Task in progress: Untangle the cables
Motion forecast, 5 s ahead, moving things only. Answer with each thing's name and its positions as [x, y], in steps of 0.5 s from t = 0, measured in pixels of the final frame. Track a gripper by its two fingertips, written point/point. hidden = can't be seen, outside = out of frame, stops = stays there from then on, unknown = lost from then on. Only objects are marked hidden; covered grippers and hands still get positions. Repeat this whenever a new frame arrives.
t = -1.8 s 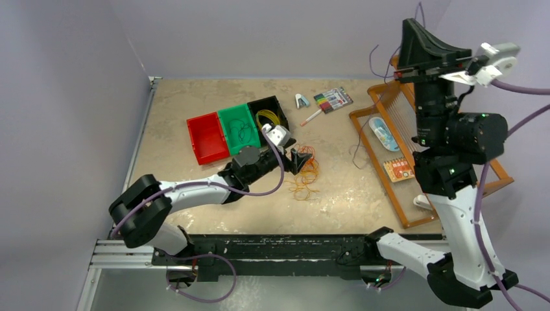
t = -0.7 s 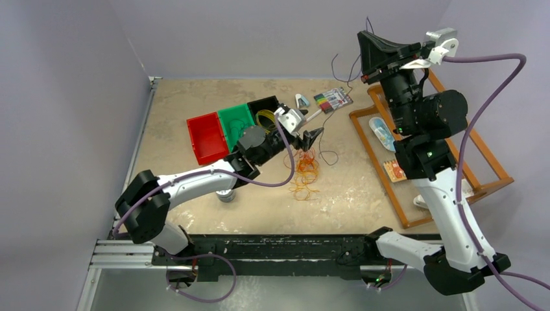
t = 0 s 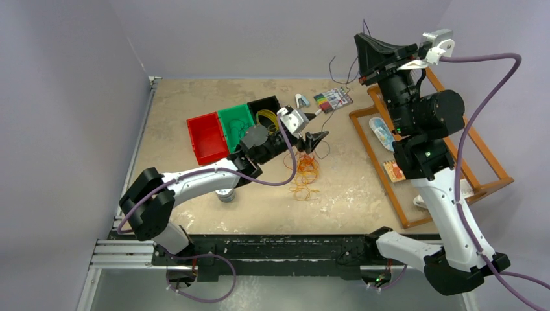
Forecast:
thin purple cable: [342, 93] [336, 91] [322, 94] [300, 97] [277, 99] [262, 99] [256, 101] [247, 111] [240, 124] [240, 130] [241, 132]
robot's left gripper: [317, 116]/[328, 131] [323, 123]/[323, 124] [306, 114]/[306, 115] [274, 94]/[275, 94] [245, 81]/[246, 81] [234, 81]/[235, 81] [234, 94]/[234, 94] [226, 102]/[226, 102] [219, 108]/[220, 107] [217, 112]/[218, 112] [220, 116]/[221, 116]
robot's right gripper: [359, 33]/[359, 33] [356, 35]/[356, 35] [343, 58]/[343, 58] [316, 94]/[316, 94] [289, 97]/[289, 97] [273, 98]/[273, 98] [270, 99]/[270, 99] [260, 94]/[260, 94] [239, 99]/[239, 99] [238, 115]/[238, 115] [237, 121]/[238, 120]

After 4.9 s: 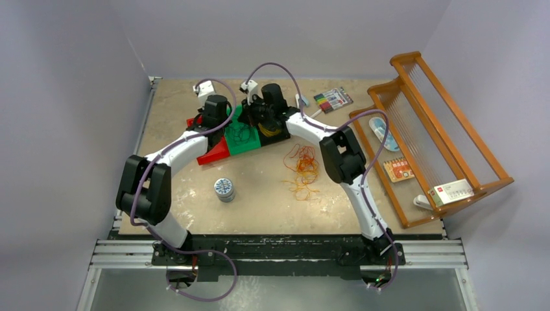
robot's left gripper: [220, 116]/[221, 116] [222, 118]/[223, 117] [224, 113]/[225, 112] [236, 116]/[237, 116] [238, 123]/[239, 123] [232, 120]/[239, 118] [227, 111]/[236, 108] [232, 124]/[241, 123] [233, 130]/[240, 130] stops
robot's right gripper: [238, 120]/[238, 120] [240, 117]/[245, 113] [249, 116]/[256, 111] [263, 124]/[270, 119] [266, 124]/[273, 119] stops

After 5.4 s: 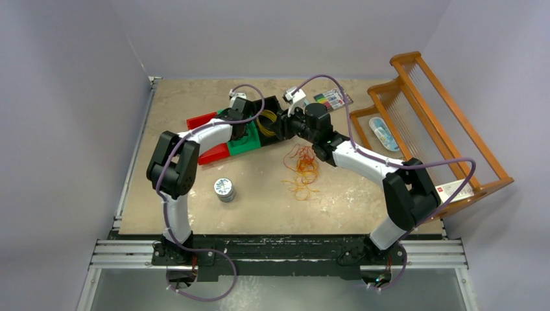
thin yellow cable: [304, 179] [304, 179] [304, 179] [304, 179] [304, 179] [304, 179] [304, 179] [304, 177] [302, 170] [300, 160] [300, 159]
thin yellow cable: [304, 181] [304, 181] [304, 181] [304, 181] [304, 181] [304, 181] [304, 181] [304, 181] [301, 174] [300, 167] [300, 167]
robot's left gripper: [234, 132]/[235, 132] [230, 121]/[237, 120] [224, 119]/[236, 118] [217, 129]/[235, 126] [219, 132]/[239, 129] [263, 149]/[282, 153] [277, 171]/[291, 176] [287, 174]/[288, 175] [289, 154]/[289, 154] [290, 143]/[291, 144] [291, 140]/[292, 141]
robot's right gripper: [269, 125]/[276, 121] [270, 125]/[276, 121] [277, 125]/[286, 120] [297, 139]/[307, 137] [308, 147]/[324, 148] [322, 144]/[341, 148] [320, 144]/[336, 148] [318, 143]/[334, 146] [315, 141]/[332, 142] [309, 146]/[324, 141] [298, 144]/[312, 138]

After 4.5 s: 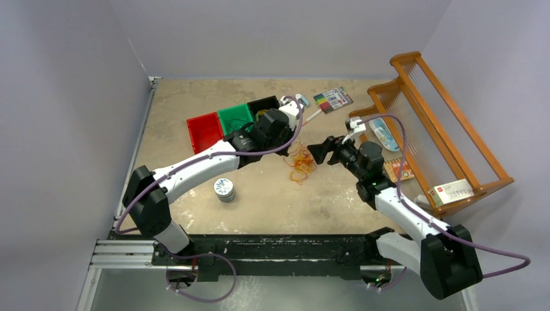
thin yellow cable: [300, 160] [300, 159] [302, 156] [299, 139] [293, 115] [286, 103] [272, 110] [272, 116] [269, 119] stops
thin yellow cable: [300, 167] [300, 167] [302, 164] [299, 165] [297, 174] [296, 178] stops
robot's left gripper: [290, 143]/[291, 144] [291, 140]/[292, 141] [296, 134]/[297, 134] [293, 106]/[294, 106] [283, 81]/[284, 82] [277, 72]/[278, 73] [263, 67]/[264, 67] [268, 75]/[269, 76] [265, 79]/[266, 79] [260, 87]/[260, 87] [256, 82]/[257, 82]
robot's right gripper: [308, 145]/[324, 141] [298, 143]/[311, 137] [286, 137]/[298, 132] [293, 146]/[304, 144] [297, 153]/[307, 153] [299, 152]/[309, 151] [304, 144]/[316, 140] stops

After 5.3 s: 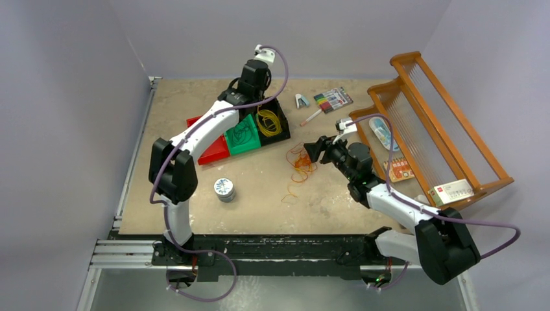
robot's left gripper: [254, 83]/[255, 83] [260, 98]/[261, 98] [265, 108]/[266, 108] [269, 119]/[269, 119] [268, 118]/[271, 119] [265, 103]/[273, 106] [261, 109]/[271, 113] [274, 133]/[284, 137] [279, 165]/[288, 169] [287, 180]/[296, 184] [288, 182]/[296, 186]
robot's right gripper: [305, 144]/[318, 140] [304, 145]/[318, 141] [304, 145]/[318, 141] [305, 146]/[318, 142] [304, 145]/[318, 142] [304, 145]/[318, 141] [304, 144]/[318, 141] [307, 147]/[321, 145] [310, 150]/[324, 150] [310, 153]/[324, 153] [309, 154]/[322, 155]

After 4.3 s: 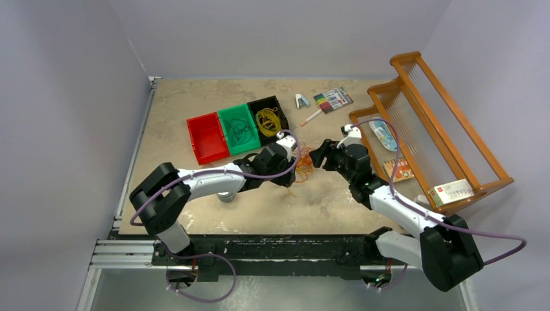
thin yellow cable: [297, 175] [299, 173] [301, 171] [303, 170] [302, 167] [299, 161] [297, 157] [296, 151] [299, 143] [304, 121] [307, 99]
thin orange cable: [303, 162] [303, 163] [304, 164] [304, 165] [303, 164] [300, 162] [297, 160] [296, 158] [297, 157] stops
robot's left gripper: [286, 175]/[295, 179] [286, 183]/[295, 187] [291, 180]/[298, 184] [292, 181]/[293, 181] [291, 172]/[292, 172] [285, 158]/[286, 159] [285, 142]/[286, 142] [292, 124]/[293, 124] [298, 111]/[299, 112] [300, 79]/[301, 80] [298, 49]/[299, 50]
robot's right gripper: [310, 153]/[324, 153] [309, 154]/[323, 154] [308, 155]/[322, 155] [308, 155]/[322, 156] [308, 153]/[322, 153] [304, 149]/[319, 147] [303, 149]/[317, 147] [297, 144]/[311, 141] [289, 137]/[302, 133] [294, 144]/[305, 143] [301, 156]/[310, 157]

